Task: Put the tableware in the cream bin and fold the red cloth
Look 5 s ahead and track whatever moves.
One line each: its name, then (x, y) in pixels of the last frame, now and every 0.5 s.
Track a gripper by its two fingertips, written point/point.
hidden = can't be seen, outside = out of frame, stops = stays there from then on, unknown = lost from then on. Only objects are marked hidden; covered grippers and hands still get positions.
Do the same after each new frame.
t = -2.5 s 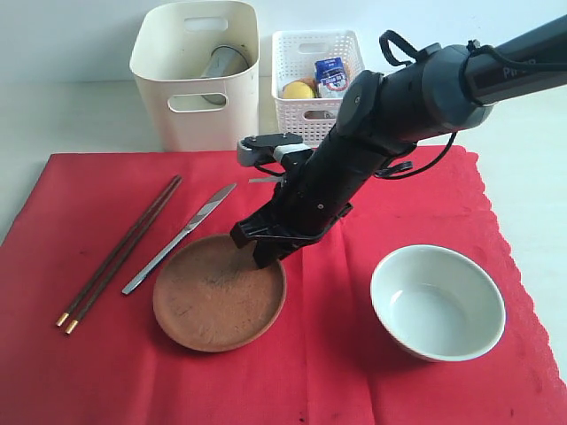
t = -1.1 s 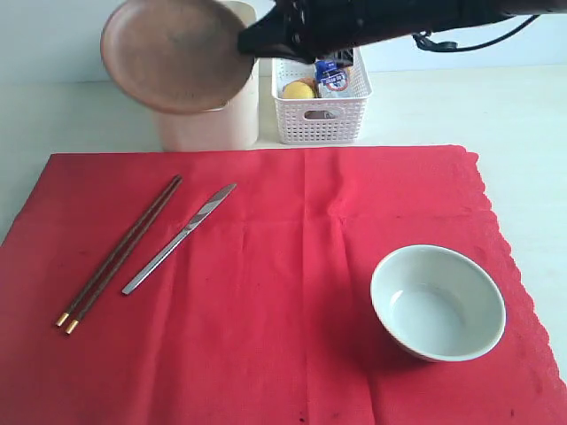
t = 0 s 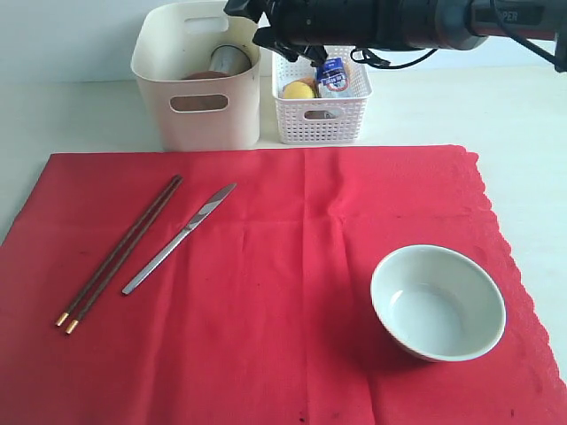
white bowl: (438, 303) (438, 303) (438, 303) (438, 303) (438, 303) (438, 303) (438, 303) (438, 302) (438, 301) (440, 297) (428, 283)
robot's right gripper: (228, 6)/(255, 36) (231, 12)/(246, 30) (245, 3)/(246, 4) outside (328, 64)/(329, 64) (400, 174)/(400, 174) (481, 240)/(491, 238) (456, 247)/(510, 242) (439, 279)/(489, 275) (441, 287)/(483, 283) (452, 286)/(468, 285)

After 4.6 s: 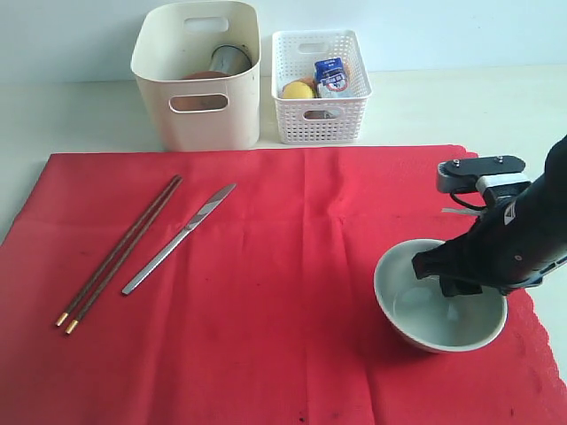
white bowl: (440, 296) (425, 280) (423, 236) (382, 136) (294, 70) (205, 9) (188, 45) (196, 96) stops
robot's right gripper: (442, 289)/(481, 285) (452, 284)/(468, 283) (455, 236)/(460, 236) (419, 127)/(423, 128) (324, 80)/(328, 81) (233, 3)/(237, 4) (209, 26)/(227, 31) (200, 30)/(231, 40) outside (149, 156)/(149, 156) (145, 229)/(148, 203)

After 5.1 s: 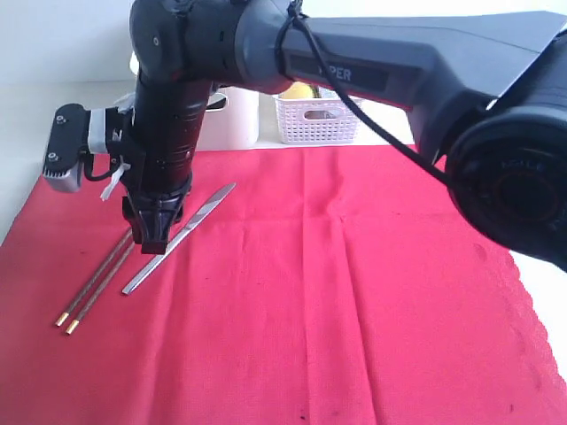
silver table knife: (180, 238) (180, 238) (182, 239) (187, 232) (195, 215) (184, 157) (181, 52) (214, 15) (217, 41) (201, 66) (192, 81)
robot's right gripper: (142, 240)/(145, 212) (149, 264)/(148, 237) (157, 272)/(155, 246) (167, 279)/(165, 260) (182, 271)/(180, 262) (141, 173)/(141, 162) (110, 0)/outside outside outside outside outside

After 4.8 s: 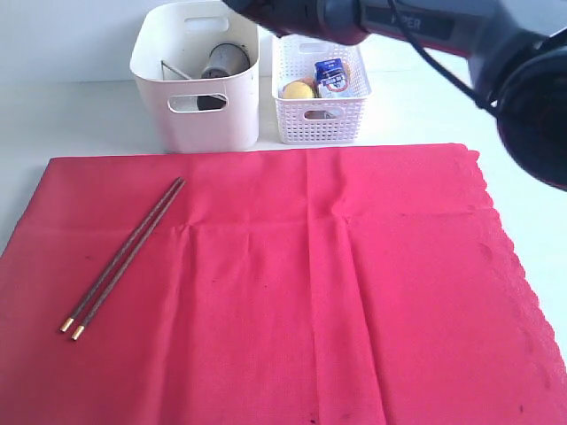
robot's right gripper: outside outside (106, 157)/(105, 111) (123, 244)/(114, 202) (130, 262)/(123, 221) (131, 265)/(126, 224) (130, 266)/(126, 226) (137, 266)/(135, 255) (137, 234)/(137, 234) (151, 234)/(151, 234) (140, 265)/(118, 219)

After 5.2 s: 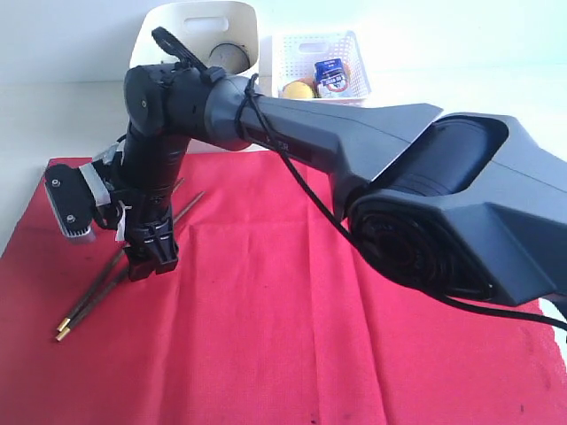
brown gold-tipped chopstick: (120, 254) (120, 255) (121, 259) (126, 265) (131, 265) (135, 262) (135, 262) (137, 259) (144, 190) (149, 47) (174, 3)
brown gold-tipped chopstick: (130, 266) (129, 263) (127, 263) (130, 269) (134, 268) (135, 267) (135, 267) (137, 263) (144, 194) (147, 49) (172, 4)
robot's right gripper: (136, 275)/(115, 226) (122, 266)/(112, 236) (123, 270)/(117, 249) (126, 276)/(124, 263) (138, 224)/(138, 224) (139, 246)/(136, 214) (147, 273)/(140, 241) (147, 268)/(145, 258) (143, 236)/(141, 225) (126, 39)/(132, 28) outside

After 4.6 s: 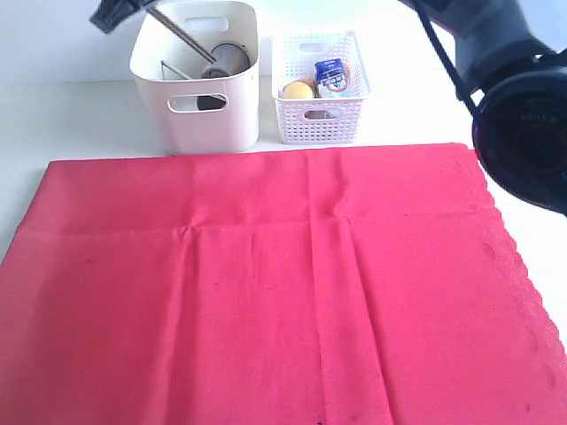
brown gold-tipped chopstick: (149, 8) (180, 2) (183, 27) (185, 45) stops
brown gold-tipped chopstick: (147, 11) (178, 3) (200, 35) (214, 55) stops
robot's left gripper: outside outside outside outside outside outside outside outside outside outside (28, 196)/(92, 187)
robot's right gripper: outside outside (152, 6)/outside outside outside outside outside outside outside outside outside

